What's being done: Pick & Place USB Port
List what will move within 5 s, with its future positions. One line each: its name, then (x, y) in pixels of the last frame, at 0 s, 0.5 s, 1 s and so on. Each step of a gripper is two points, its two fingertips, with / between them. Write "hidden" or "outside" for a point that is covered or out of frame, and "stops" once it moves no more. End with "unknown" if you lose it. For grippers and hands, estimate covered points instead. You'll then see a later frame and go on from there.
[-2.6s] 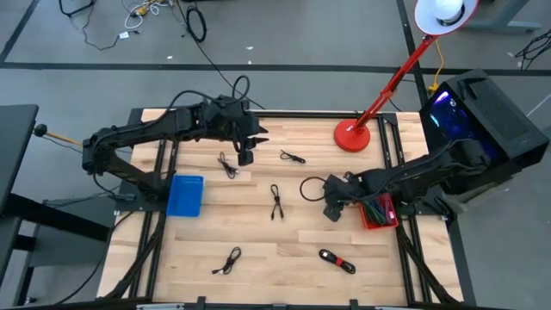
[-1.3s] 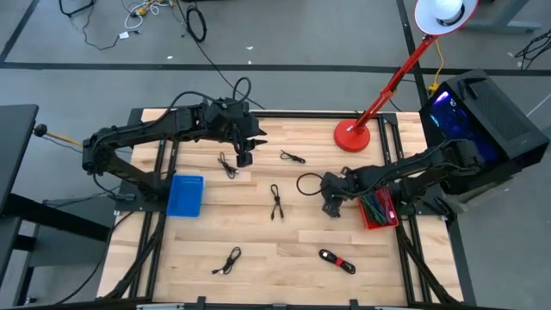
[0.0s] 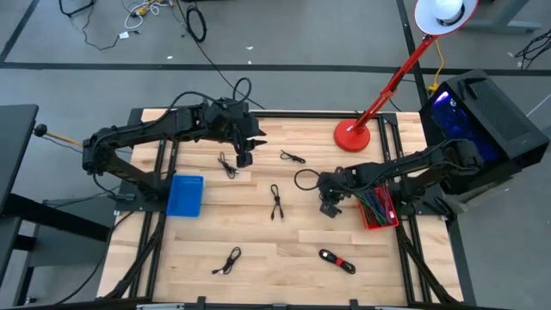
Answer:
black bundled USB cable: hidden hidden hidden hidden (292, 158) (295, 150) (300, 143) (298, 141) (292, 140) hidden hidden
robot's left gripper: (265, 135)/(266, 142) (266, 136)/(266, 143) (265, 137)/(266, 143) (265, 137)/(266, 144) (273, 151)/(272, 157) (288, 145)/(287, 151) (292, 136)/(292, 143) (296, 136)/(296, 143) (297, 138)/(297, 140) (286, 139)/(286, 141) (242, 156)/(243, 157)
robot's right gripper: (323, 196)/(324, 195) (321, 200)/(323, 194) (318, 204)/(322, 196) (318, 197)/(318, 197) (294, 162)/(294, 162) (288, 147)/(288, 147) (295, 129)/(295, 129) (288, 131)/(288, 131) (284, 133)/(284, 133) (285, 138)/(286, 134) (309, 137)/(313, 130)

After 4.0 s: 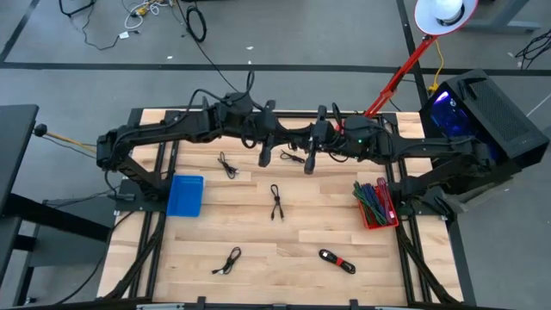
black bundled USB cable: (292, 140) hidden hidden hidden hidden hidden hidden (192, 193) stops
robot's left gripper: (297, 138)/(297, 140) (286, 139)/(286, 141) (242, 156)/(243, 157) (200, 173)/(201, 174) (180, 189)/(182, 190) (179, 190)/(182, 191) (178, 185)/(186, 188) (196, 167)/(203, 170) (215, 162)/(217, 169) (219, 165)/(218, 171) (226, 164)/(223, 169)
robot's right gripper: (284, 133)/(284, 133) (285, 138)/(286, 134) (309, 137)/(313, 130) (310, 150)/(313, 144) (307, 159)/(309, 154) stops

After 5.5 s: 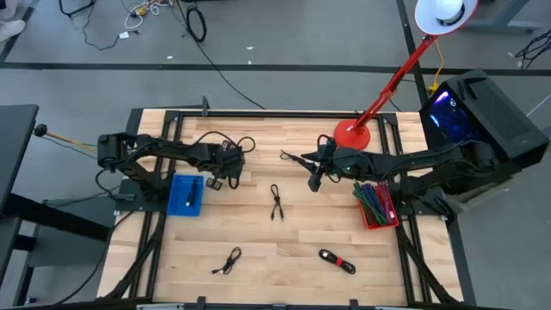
thin black looped USB cable: (227, 165) hidden hidden (191, 150) hidden hidden hidden hidden hidden hidden hidden
robot's left gripper: (229, 163)/(227, 169) (227, 164)/(226, 166) (227, 155)/(227, 155) (201, 151)/(202, 151) (184, 166)/(184, 166) (187, 182)/(187, 182) (187, 187)/(188, 187) (187, 189)/(193, 191) (203, 176)/(208, 181) (223, 171)/(227, 179) (228, 174)/(231, 182)

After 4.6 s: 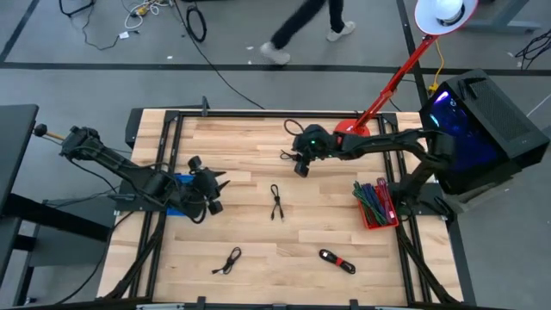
small black looped USB cable: (293, 158) (292, 158) (290, 158) (289, 158) (284, 159) (280, 159) (275, 159) (272, 162) (271, 162) (252, 163) (228, 168)
robot's left gripper: (226, 172)/(230, 180) (228, 174)/(231, 182) (230, 174)/(233, 182) (236, 165)/(240, 173) (251, 149)/(254, 157) (256, 142)/(257, 152) (269, 152)/(269, 162) (268, 153)/(268, 163) (268, 158)/(268, 159) (267, 154)/(267, 154) (230, 165)/(230, 166)
robot's right gripper: (291, 156)/(293, 150) (296, 158)/(300, 149) (299, 163)/(302, 156) (297, 162)/(298, 161) (293, 136)/(293, 135) (289, 157)/(289, 155) (277, 163)/(277, 161) (272, 165)/(272, 164) (271, 166)/(271, 165) (274, 168)/(274, 159) (299, 153)/(302, 144)

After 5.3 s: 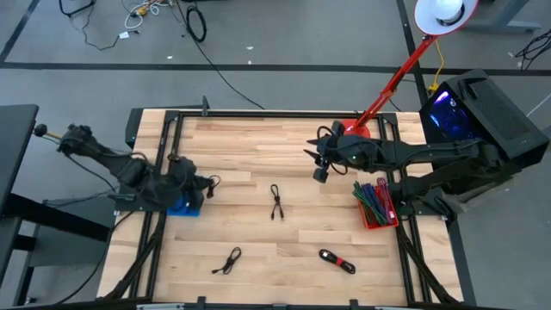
small black looped USB cable: (210, 182) (194, 186) (193, 188) (193, 189) hidden hidden hidden hidden (193, 189) stops
robot's left gripper: (214, 181)/(214, 181) (189, 186)/(189, 186) (185, 192)/(185, 192) (184, 193)/(186, 194) (182, 191)/(189, 195) (203, 171)/(208, 177) (219, 168)/(225, 176) (233, 187)/(237, 196) (237, 198)/(239, 207) stops
robot's right gripper: (304, 149)/(307, 142) (305, 148)/(308, 141) (305, 148)/(308, 141) (303, 151)/(306, 143) (305, 154)/(308, 147) (317, 204)/(318, 197) (316, 248)/(316, 241) (319, 257)/(321, 250) (326, 254)/(330, 246) (331, 255)/(335, 247) (332, 259)/(336, 251)

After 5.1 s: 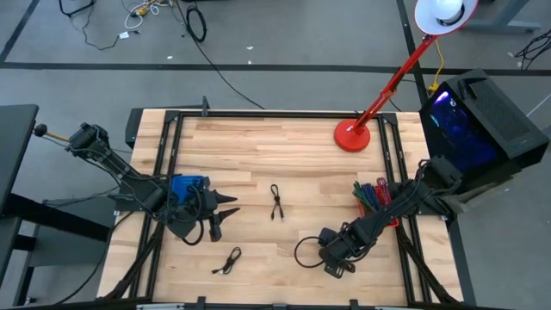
black cable with red strap: (337, 260) (319, 251) (301, 243) (264, 207) (247, 203) (243, 204) (241, 204) (223, 200) (201, 194) (191, 192) (189, 193)
robot's left gripper: (238, 199)/(240, 208) (238, 200)/(240, 209) (241, 195)/(243, 204) (244, 196)/(246, 205) (248, 202)/(248, 213) (249, 200)/(249, 211) (251, 204)/(251, 207) (236, 199)/(237, 202) (209, 195)/(210, 197) (187, 190)/(188, 192) (182, 191)/(184, 193)
robot's right gripper: (332, 260)/(336, 252) (334, 258)/(334, 257) (300, 242)/(300, 240) (265, 205)/(265, 203) (243, 199)/(244, 197) (238, 203)/(238, 201) (239, 205)/(239, 203) (256, 207)/(259, 193) (280, 209)/(285, 197) (288, 210)/(291, 202) (288, 212)/(291, 204)

